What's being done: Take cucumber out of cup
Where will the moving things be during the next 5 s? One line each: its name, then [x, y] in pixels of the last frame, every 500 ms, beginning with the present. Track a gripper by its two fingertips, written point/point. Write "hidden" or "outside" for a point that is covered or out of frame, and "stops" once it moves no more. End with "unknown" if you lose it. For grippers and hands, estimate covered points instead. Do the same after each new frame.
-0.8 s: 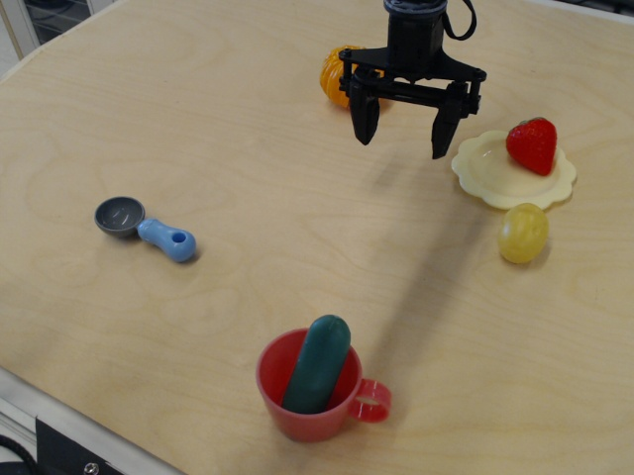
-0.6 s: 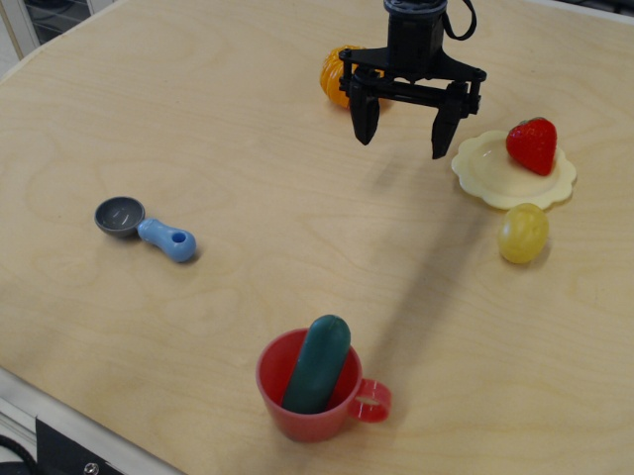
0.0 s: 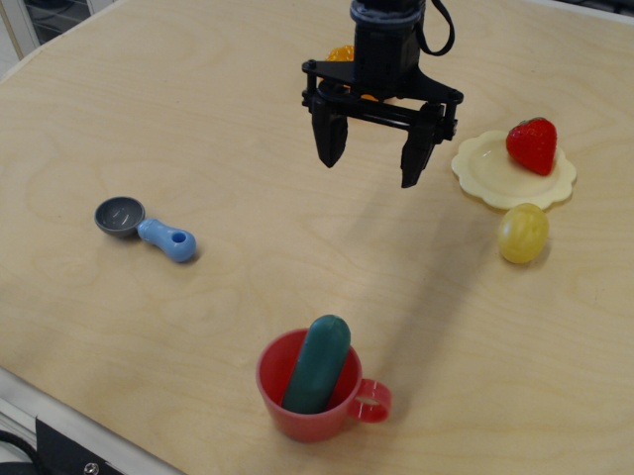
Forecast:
green cucumber: [316, 367] [316, 367] [316, 367] [316, 367] [314, 368] [318, 344] [335, 269] [335, 196] [313, 162] [291, 183] [276, 185]
black robot gripper: [329, 167]/[406, 187] [298, 211]/[380, 247] [266, 281]/[346, 332] [276, 315]/[350, 369] [292, 330]/[344, 368] [302, 310]/[348, 337] [315, 234]/[365, 254] [313, 167]/[361, 181] [295, 138]/[336, 148] [276, 161]/[314, 172] [262, 166]/[297, 175]

